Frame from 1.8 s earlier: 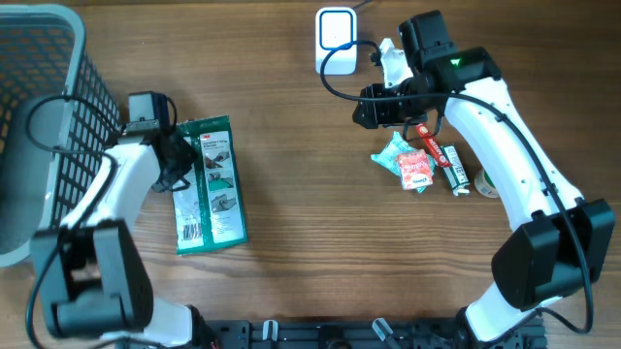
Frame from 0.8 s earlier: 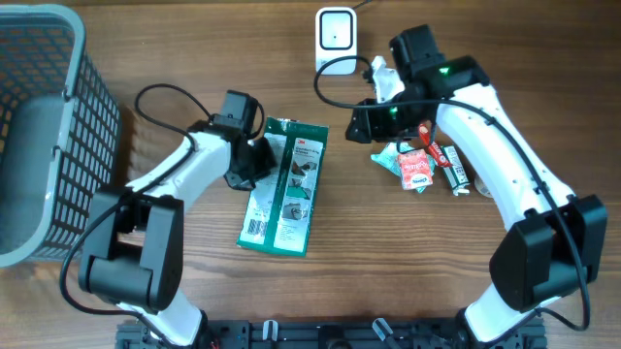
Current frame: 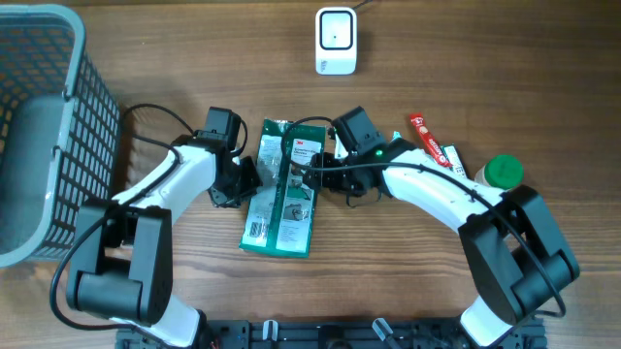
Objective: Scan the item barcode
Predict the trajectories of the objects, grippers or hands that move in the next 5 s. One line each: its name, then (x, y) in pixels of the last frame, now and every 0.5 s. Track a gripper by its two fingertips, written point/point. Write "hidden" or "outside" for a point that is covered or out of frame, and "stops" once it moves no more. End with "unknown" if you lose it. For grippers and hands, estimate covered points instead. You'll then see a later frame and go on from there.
green 3M flat packet: (282, 188) (282, 188) (275, 192) (271, 188) (276, 168) (311, 82) (340, 34) (359, 10) (347, 9) (338, 15) (330, 23)
robot's left gripper: (251, 195)/(254, 194) (251, 195)/(254, 193) (251, 195)/(255, 193) (248, 193)/(252, 191) (181, 136)/(203, 125) (156, 144)/(198, 121) stops
robot's right gripper: (305, 180)/(330, 185) (293, 182)/(314, 189) (280, 193)/(287, 195) (276, 192)/(277, 192) (274, 182)/(274, 182) (313, 103)/(314, 102) outside outside outside (312, 17)/(313, 16) (309, 29)/(310, 28)

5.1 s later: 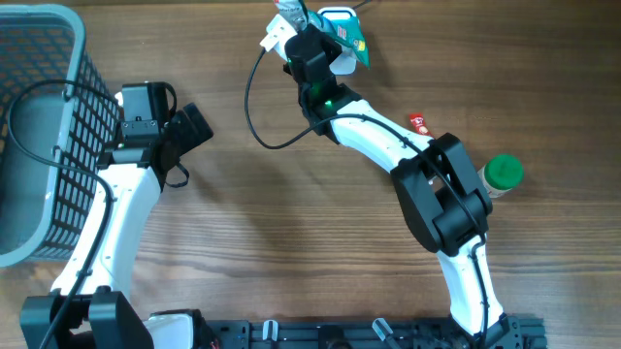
green 3M flat packet: (328, 25) (356, 69) (374, 114) (349, 168) (344, 178) stops
robot's right gripper: (309, 29)/(310, 28) (337, 20)/(339, 19) (373, 133)/(374, 132) (353, 166)/(385, 147) (342, 147)/(383, 126) (335, 130)/(376, 109) (335, 129)/(376, 108) (382, 105)/(442, 70) (478, 203)/(555, 177) (447, 179)/(506, 162) (429, 183)/(476, 177)

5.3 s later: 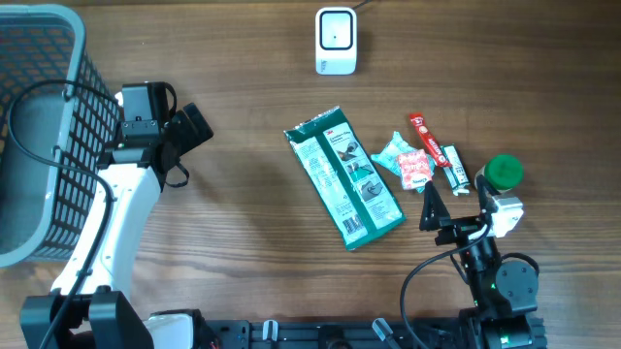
robot's left gripper: (157, 145)/(199, 121) (156, 145)/(199, 121) (144, 138)/(189, 113) (80, 168)/(136, 143) (93, 209)/(146, 194) (95, 179)/(149, 185) (143, 177)/(187, 170) (164, 187)/(212, 183) (167, 184)/(218, 185) stops

